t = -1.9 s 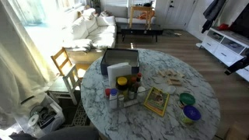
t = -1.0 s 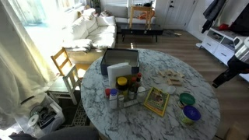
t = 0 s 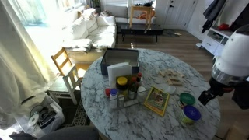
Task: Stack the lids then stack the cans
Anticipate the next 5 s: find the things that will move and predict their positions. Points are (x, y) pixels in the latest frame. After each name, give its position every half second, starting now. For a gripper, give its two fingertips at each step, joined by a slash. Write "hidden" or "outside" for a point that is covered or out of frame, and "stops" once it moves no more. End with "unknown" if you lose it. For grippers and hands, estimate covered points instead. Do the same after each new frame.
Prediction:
gripper: (218, 94)/(204, 103) (207, 114)/(192, 122) (204, 110)/(189, 117) (199, 109)/(184, 116) (192, 111)/(182, 115) (186, 111)/(182, 112) (185, 110)/(184, 111) (186, 108)/(185, 108) (187, 105)/(186, 106) (186, 105)/(185, 106) (185, 113)/(184, 114)

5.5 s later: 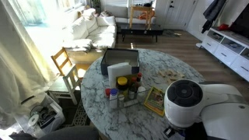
blue plastic lid: (183, 131) (176, 134) (172, 134) stops
gripper: (176, 128)/(176, 129) (171, 133)/(169, 135) (169, 117)/(160, 125) (171, 98)/(158, 109) (177, 91)/(164, 99) (178, 88)/(166, 94) (182, 90)/(169, 95) (184, 91)/(173, 95) (184, 92)/(179, 94) (183, 91)/(182, 91) (183, 89)/(182, 89)

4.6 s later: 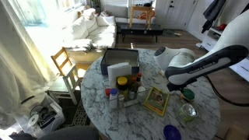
blue plastic lid: (172, 133) (172, 133) (172, 133) hidden hidden hidden hidden hidden (173, 128) stops
green plastic lid: (188, 94) (188, 93) (191, 90) hidden hidden hidden hidden hidden (172, 128) stops
gripper: (183, 91)/(182, 91) (183, 88)/(183, 88) (186, 85)/(185, 86) (180, 107)/(179, 107) (174, 123)/(173, 124) (168, 128)/(167, 129) (167, 125)/(166, 126) (169, 119)/(164, 124) (172, 99)/(160, 109) (177, 84)/(163, 88) (183, 86)/(170, 89)

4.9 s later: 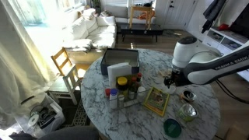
can with orange and black label: (188, 97) (187, 97) (187, 97) (187, 95) (188, 91) (193, 90) (200, 101) (196, 106) (194, 107) stops
gripper: (182, 85)/(169, 87) (186, 92)/(173, 93) (185, 95)/(175, 96) (181, 96)/(179, 96) (181, 92)/(180, 92) (187, 90)/(186, 90) (192, 100)/(191, 101) (190, 106)/(188, 106) (188, 106)/(186, 106) stops

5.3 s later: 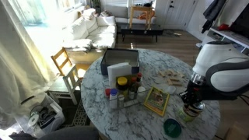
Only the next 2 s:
gripper: (188, 107)/(186, 107) (188, 107)/(186, 107) (193, 106)/(182, 106) (196, 94)/(181, 94) (207, 83)/(191, 84)

